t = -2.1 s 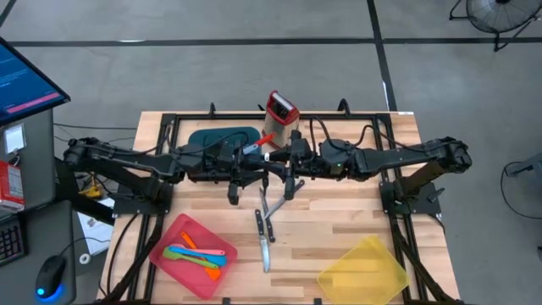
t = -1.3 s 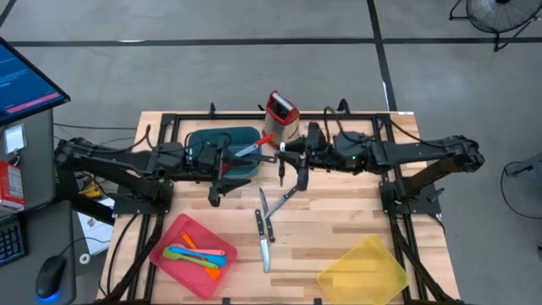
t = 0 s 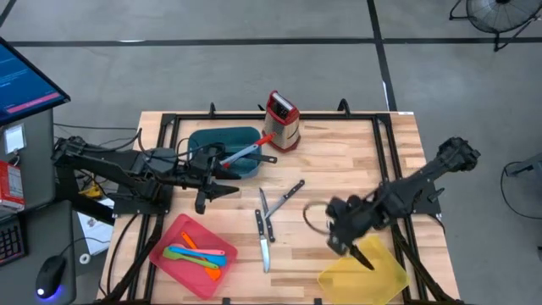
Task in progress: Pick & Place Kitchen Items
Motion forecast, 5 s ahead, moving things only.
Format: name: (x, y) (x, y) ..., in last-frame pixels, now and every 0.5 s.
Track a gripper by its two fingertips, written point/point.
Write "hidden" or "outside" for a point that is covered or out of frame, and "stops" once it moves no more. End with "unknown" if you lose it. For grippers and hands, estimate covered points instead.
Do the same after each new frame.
black-bladed knife: (355, 251) hidden hidden hidden hidden hidden (367, 274) stops
robot's left gripper: (241, 178)/(240, 188) (242, 181)/(240, 191) (242, 181)/(241, 191) (242, 181)/(241, 191) (242, 181)/(241, 190) (242, 181)/(241, 190) (234, 201)/(232, 210) (209, 214)/(206, 220) (182, 213)/(182, 213) (185, 209)/(185, 209) (191, 216)/(191, 216)
robot's right gripper: (329, 231)/(331, 227) (339, 263)/(340, 258) (347, 271)/(347, 266) (356, 272)/(357, 266) (358, 275)/(358, 270) (354, 277)/(356, 261) (323, 260)/(324, 243) (293, 207)/(292, 192) (290, 199)/(286, 185) (294, 200)/(290, 187) (294, 201)/(290, 189)

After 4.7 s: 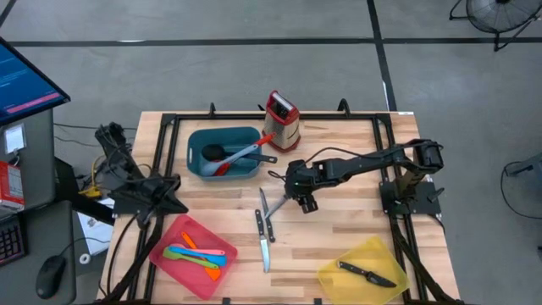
narrow steel knife with black handle: (285, 199) (284, 201) (288, 195) (290, 196) (281, 197) (279, 207) (290, 223) (301, 234) (310, 244) (323, 253) (341, 262)
robot's left gripper: (187, 211)/(187, 211) (193, 220)/(193, 220) (195, 224)/(195, 224) (197, 220)/(197, 220) (175, 234)/(175, 234) (171, 243)/(171, 243) (193, 224)/(193, 224) (208, 209)/(208, 209) (209, 207)/(208, 207) (207, 206)/(207, 206) (196, 201)/(196, 201)
robot's right gripper: (294, 198)/(290, 185) (294, 201)/(291, 191) (295, 195)/(295, 194) (296, 197)/(296, 195) (289, 200)/(289, 198) (284, 210)/(284, 208) (295, 227)/(296, 225) (301, 238)/(301, 236) (316, 253)/(317, 251) (329, 263)/(330, 261) (344, 273)/(344, 271)

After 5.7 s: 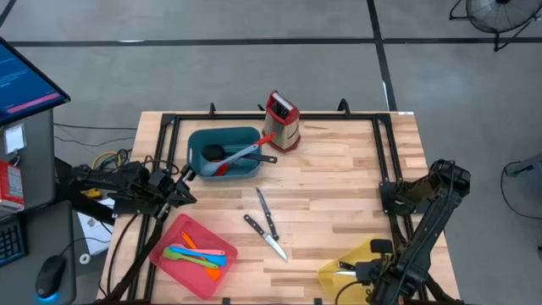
narrow steel knife with black handle: (366, 275) hidden hidden hidden (368, 290) stops
robot's left gripper: (196, 201)/(196, 201) (196, 201)/(196, 201) (196, 201)/(196, 201) (196, 200)/(195, 201) (198, 202)/(198, 202) (205, 206)/(205, 206) (205, 206)/(205, 206) (206, 203)/(206, 203) (209, 196)/(209, 196) stops
robot's right gripper: (376, 278)/(376, 275) (381, 281)/(380, 279) (379, 287)/(378, 284) (374, 290)/(371, 278) (371, 290)/(369, 280) (361, 299)/(359, 289) (296, 253)/(299, 245) (267, 227)/(276, 219) (266, 222)/(275, 215) (254, 220)/(263, 213) (250, 218)/(259, 211)

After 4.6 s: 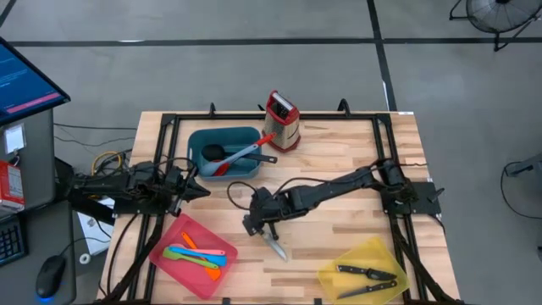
narrow steel knife with black handle: (268, 213) (268, 213) (268, 213) (268, 213) (268, 213) (267, 213) (270, 213) (265, 217) (274, 234) (296, 264) (287, 265)
robot's right gripper: (250, 220)/(259, 214) (250, 218)/(259, 211) (254, 220)/(262, 214) (264, 221)/(272, 215) (267, 220)/(276, 214) (268, 225)/(276, 219) (276, 222)/(277, 220) (279, 221)/(280, 220) (266, 228)/(266, 226) (301, 266)/(298, 263) (318, 283)/(314, 280)

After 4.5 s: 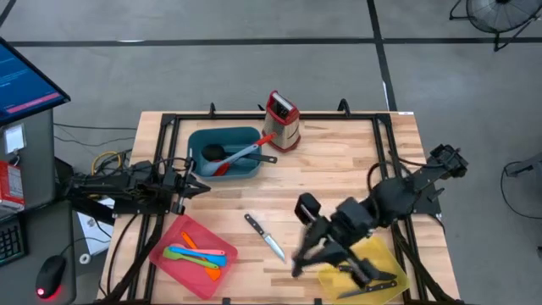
narrow steel knife with black handle: (296, 264) (288, 265) (296, 269) (328, 275) (360, 281) (371, 283) (367, 280) (362, 280) stops
robot's right gripper: (296, 262)/(293, 258) (326, 284)/(321, 281) (321, 271)/(322, 268) (376, 292)/(377, 289) (381, 288)/(381, 285) (377, 287)/(377, 285) (376, 285)/(377, 282) (377, 294)/(380, 284) (294, 267)/(296, 256) (256, 244)/(259, 238) (254, 238)/(254, 238)

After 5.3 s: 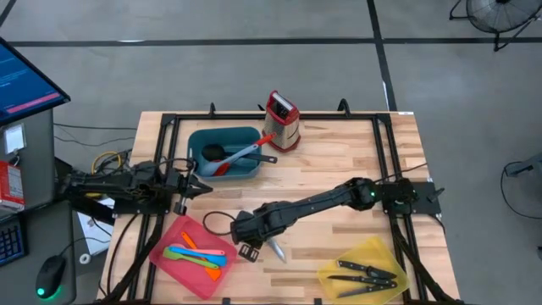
wide steel knife with black handle: (266, 237) (266, 237) (266, 237) (267, 236) (274, 232) (275, 231) (270, 222) (254, 217) (243, 224) (269, 254) (291, 275)
robot's left gripper: (212, 190)/(212, 190) (213, 190)/(213, 191) (213, 190)/(213, 190) (213, 190)/(213, 190) (213, 190)/(213, 190) (201, 182)/(201, 182) stops
robot's right gripper: (251, 239)/(254, 233) (246, 222)/(254, 210) (248, 225)/(256, 213) (253, 228)/(261, 216) (261, 225)/(263, 221) (261, 226)/(263, 222) (252, 212)/(254, 209) (244, 197)/(247, 193) (238, 220)/(238, 213) (259, 234)/(258, 225) (296, 289)/(290, 280)

